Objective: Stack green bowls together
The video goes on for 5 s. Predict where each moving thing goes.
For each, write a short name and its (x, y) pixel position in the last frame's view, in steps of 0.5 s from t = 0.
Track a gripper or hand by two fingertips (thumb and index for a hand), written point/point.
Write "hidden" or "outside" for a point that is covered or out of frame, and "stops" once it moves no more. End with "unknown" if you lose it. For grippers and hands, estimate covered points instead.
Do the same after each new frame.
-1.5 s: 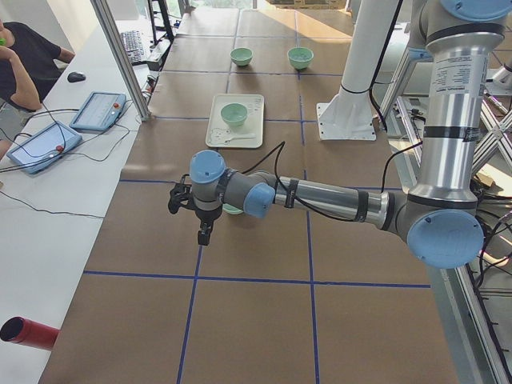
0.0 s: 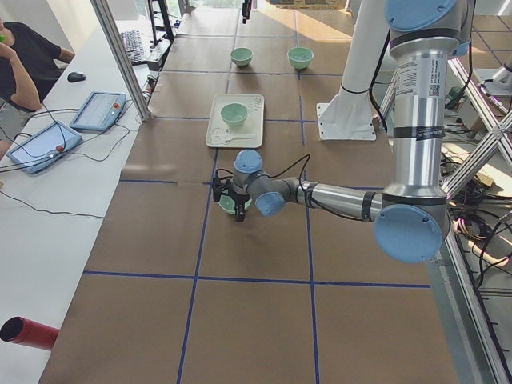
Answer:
green bowl: (234, 202) (235, 192) (236, 183) (232, 166) (223, 135) (228, 120) (231, 109) (232, 108) (232, 109) (233, 112) (233, 114)
green bowl: (241, 57) (241, 57) (241, 57) (241, 57) (241, 57) (241, 57) (241, 55) (240, 50) (236, 48) (232, 47) (229, 51)
person's hand: (4, 31)/(2, 36) (5, 32)/(5, 38) (7, 34)/(9, 40) (7, 34)/(10, 41) (6, 34)/(6, 41) (7, 34)/(10, 41) stops
robot's left gripper: (237, 220)/(236, 201) (239, 219)/(238, 210) (247, 209)/(247, 207) (238, 181)/(238, 180) (228, 144)/(228, 143) (233, 126)/(233, 125) (240, 116)/(239, 115) (241, 112)/(240, 111) (238, 114)/(238, 114) (241, 116)/(237, 110) (240, 120)/(233, 105)
robot's right gripper: (245, 25)/(248, 21) (246, 27)/(249, 23) (249, 34)/(251, 28) (249, 41)/(250, 34) (242, 50)/(243, 44) (242, 55)/(243, 49) (243, 55)/(243, 54) (242, 50)/(242, 50) (239, 45)/(239, 45) (238, 43)/(238, 43) (230, 49)/(230, 49)

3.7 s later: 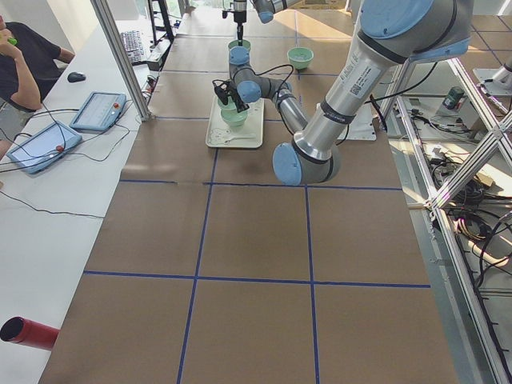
green bowl: (239, 49) (235, 48) (231, 47) (230, 57) (233, 77) (236, 97) (236, 102) (235, 104) stops
robot's left gripper: (240, 113)/(239, 112) (238, 115)/(238, 114) (243, 118)/(237, 107) (235, 121)/(229, 105) (221, 135)/(219, 119) (202, 162)/(205, 145) (194, 180)/(200, 162) (194, 187)/(201, 169) (193, 191)/(199, 173) (191, 195)/(197, 176) (196, 214)/(204, 193)
robot's right gripper: (241, 47)/(241, 47) (239, 44)/(239, 44) (236, 42)/(236, 42) (229, 56)/(229, 56) (230, 80)/(230, 80) (238, 96)/(238, 96) (239, 99)/(239, 98) (236, 98)/(236, 97) (234, 97)/(234, 97) (231, 94)/(234, 88) (232, 67)/(234, 58)

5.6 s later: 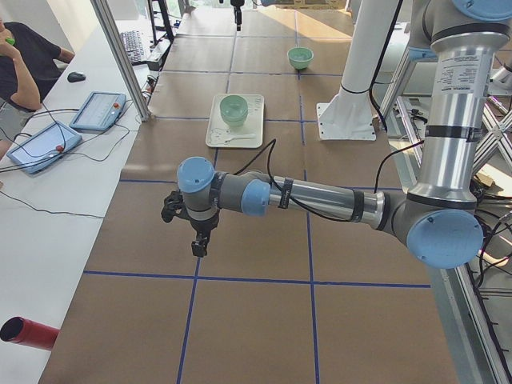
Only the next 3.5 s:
robot's left gripper: (204, 252)/(214, 227) (214, 266)/(223, 239) (217, 269)/(226, 242) (220, 271)/(227, 244) (221, 272)/(228, 245) (221, 274)/(228, 246) stops
robot's right gripper: (239, 32)/(237, 25) (250, 12)/(248, 7) (254, 6)/(253, 1) stops

